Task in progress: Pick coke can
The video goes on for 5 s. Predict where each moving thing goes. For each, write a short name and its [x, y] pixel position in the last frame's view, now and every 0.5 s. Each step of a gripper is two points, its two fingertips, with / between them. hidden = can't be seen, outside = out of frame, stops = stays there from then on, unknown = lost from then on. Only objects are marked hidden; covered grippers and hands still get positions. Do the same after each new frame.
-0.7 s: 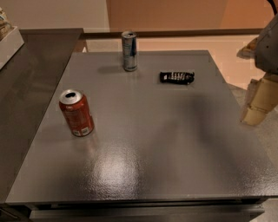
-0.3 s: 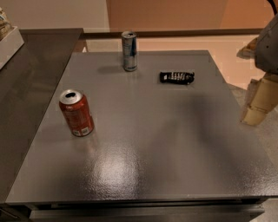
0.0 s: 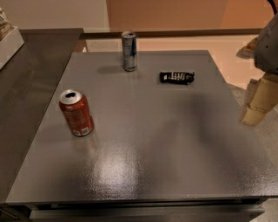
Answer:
red coke can: [77, 113] [77, 113] [77, 113] [77, 113] [77, 113] [77, 113] [77, 113] [77, 113] [77, 113] [78, 105] [83, 97]
robot gripper: [247, 123]/[238, 55] [211, 121]/[207, 53] [175, 121]/[176, 55] [145, 122]/[148, 59] [123, 122]/[127, 63] [103, 122]/[107, 64] [86, 124]/[87, 66] [83, 125]/[82, 73] [79, 125]/[77, 80] [80, 113]/[79, 92] [85, 103]/[84, 83]

